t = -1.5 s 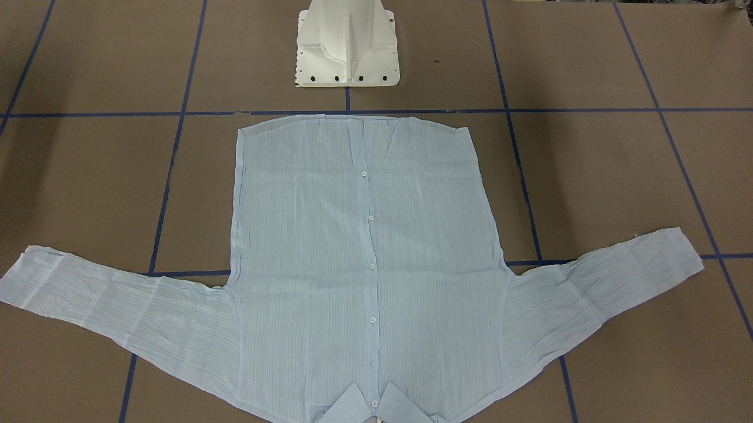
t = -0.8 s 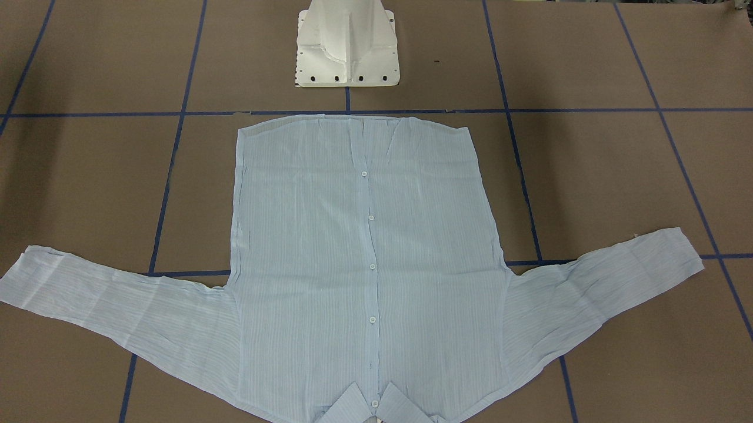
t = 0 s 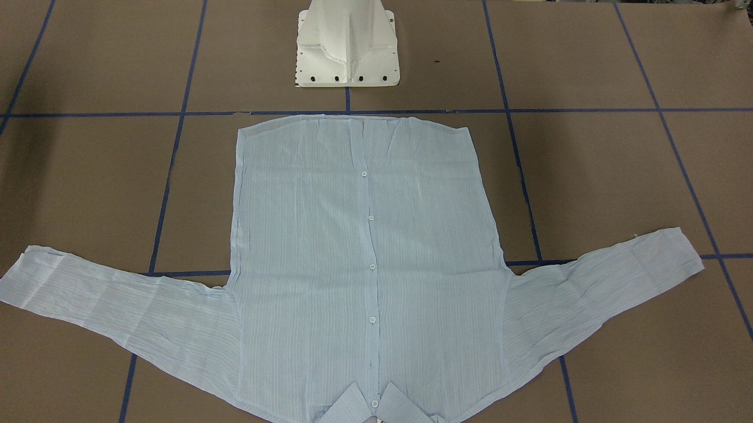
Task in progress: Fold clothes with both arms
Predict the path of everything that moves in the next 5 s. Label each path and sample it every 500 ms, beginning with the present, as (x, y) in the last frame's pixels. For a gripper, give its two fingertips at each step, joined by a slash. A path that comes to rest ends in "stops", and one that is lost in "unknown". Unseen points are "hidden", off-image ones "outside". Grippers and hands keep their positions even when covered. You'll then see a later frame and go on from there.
light blue button-up shirt: (364, 286) (364, 286) (364, 286) (364, 286) (364, 286) (364, 286) (364, 286) (366, 286) (370, 286) (374, 286) (382, 284)
robot's right gripper: outside outside outside (11, 290)/outside (11, 295)/outside (12, 296)/outside (9, 298)/outside (6, 299)/(5, 299) (11, 306)/(11, 306) (73, 309)/(73, 309) (225, 295)/(225, 295)

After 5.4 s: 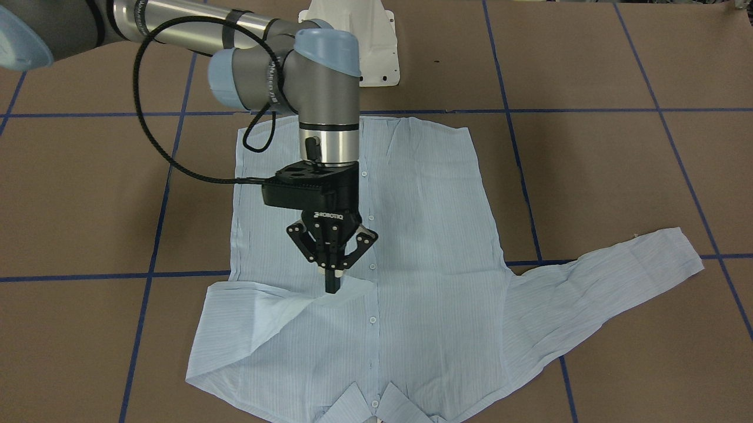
robot's left gripper: outside outside outside outside outside outside/(731, 168) (733, 183)/(699, 173) (715, 205)/(690, 202) (706, 226)/(679, 225) (693, 233)/(665, 233) (688, 234)/(662, 234)
robot's right gripper: (327, 292)/(327, 292) (402, 288)/(402, 287) (430, 276)/(429, 276) (483, 275)/(441, 272) (441, 295)/(381, 288) (256, 293)/(194, 297) (43, 267)/outside outside outside stops

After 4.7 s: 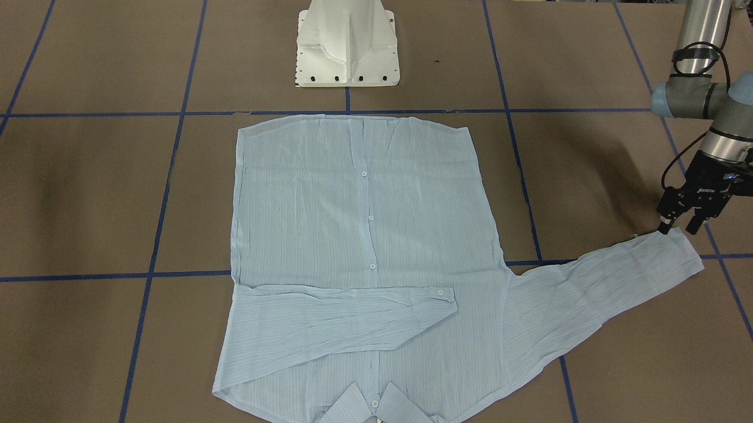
light blue button-up shirt: (393, 282) (393, 282) (393, 282) (393, 282) (392, 282) (390, 283) (388, 283) (380, 281) (371, 280) stops
robot's left gripper: (689, 234)/(662, 233) (688, 234)/(662, 235) (687, 235)/(664, 235) (687, 236)/(667, 236) (676, 237)/(676, 237) (654, 233)/(654, 233) (617, 248)/(617, 248) (536, 267)/(536, 267) (427, 269)/(426, 268) (358, 258)/(357, 258) (329, 249)/(328, 249)

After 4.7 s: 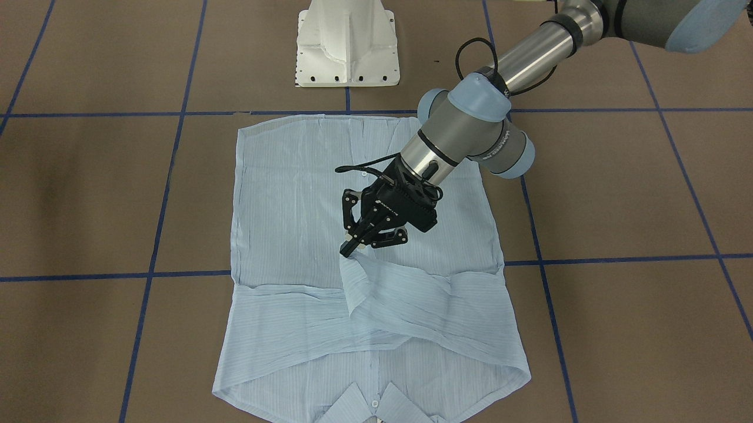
robot's left gripper: (344, 254)/(344, 253) (319, 247)/(313, 243) (335, 242)/(299, 222) (396, 218)/(355, 200) (474, 179)/(434, 165) (495, 152)/(459, 148) (485, 138)/(455, 140) (472, 141)/(462, 142) (471, 140)/(461, 140) (467, 136)/(458, 137) (459, 134)/(459, 134)
robot's right gripper: outside outside outside (100, 194)/(47, 198) (195, 144)/(149, 147) (222, 125)/(181, 127) (225, 123)/(183, 125) stops

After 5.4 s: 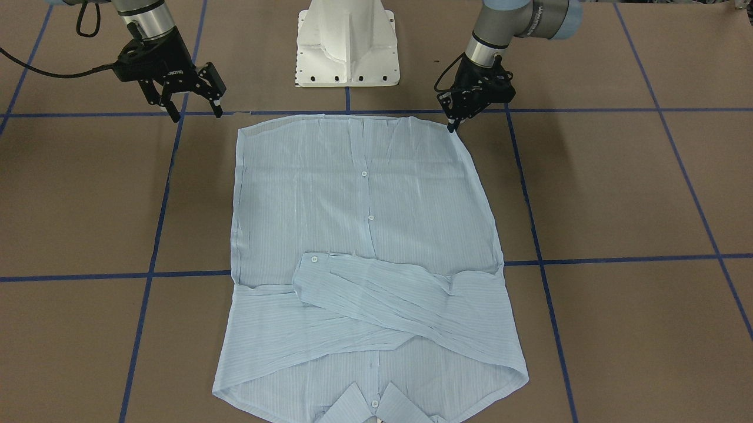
light blue button-up shirt: (368, 280) (368, 280) (368, 280) (368, 280) (368, 280) (368, 280) (368, 280) (364, 263) (354, 219) (353, 212) (351, 205)
robot's left gripper: (451, 133)/(451, 133) (445, 133)/(445, 133) (446, 135)/(446, 135) (446, 134)/(445, 134) (446, 133)/(445, 133) (446, 133)/(446, 133) (447, 133)/(446, 133) (444, 125)/(444, 125) (447, 52)/(447, 52) (448, 8)/(448, 8) (457, 85)/(457, 85)
robot's right gripper: (220, 118)/(181, 122) (228, 118)/(193, 121) (244, 124)/(215, 127) (250, 130)/(232, 131) (248, 133)/(230, 134) (251, 135)/(238, 136) (246, 137)/(245, 137) (242, 130)/(242, 130) (230, 59)/(230, 59) (213, 16)/(213, 16) (236, 71)/(235, 71)

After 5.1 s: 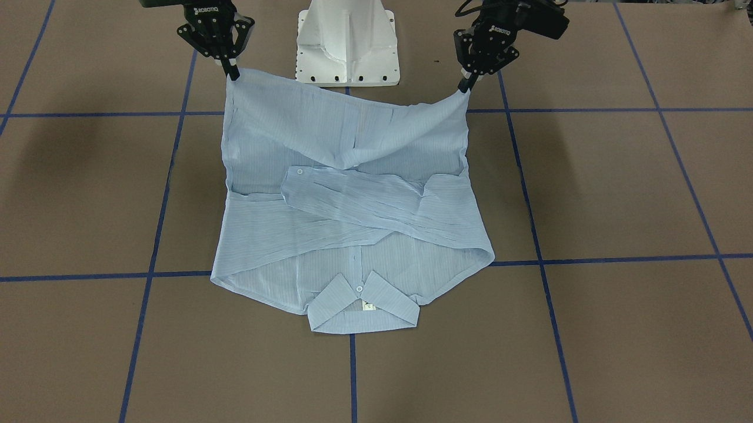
light blue button-up shirt: (351, 203) (351, 215) (352, 226) (353, 237) stops
robot's left gripper: (463, 94)/(462, 94) (464, 174)/(463, 174) (461, 217)/(461, 217) (474, 242)/(474, 242) (481, 257)/(480, 257) (492, 263)/(492, 263) (500, 261)/(490, 260) (510, 220)/(469, 210) (489, 183)/(452, 175) (475, 176)/(447, 171) (465, 172)/(444, 168)
robot's right gripper: (235, 81)/(235, 81) (235, 151)/(235, 151) (237, 218)/(237, 218) (231, 265)/(231, 265) (217, 278)/(216, 278) (213, 280)/(213, 280) (222, 281)/(208, 279) (245, 263)/(197, 260) stops

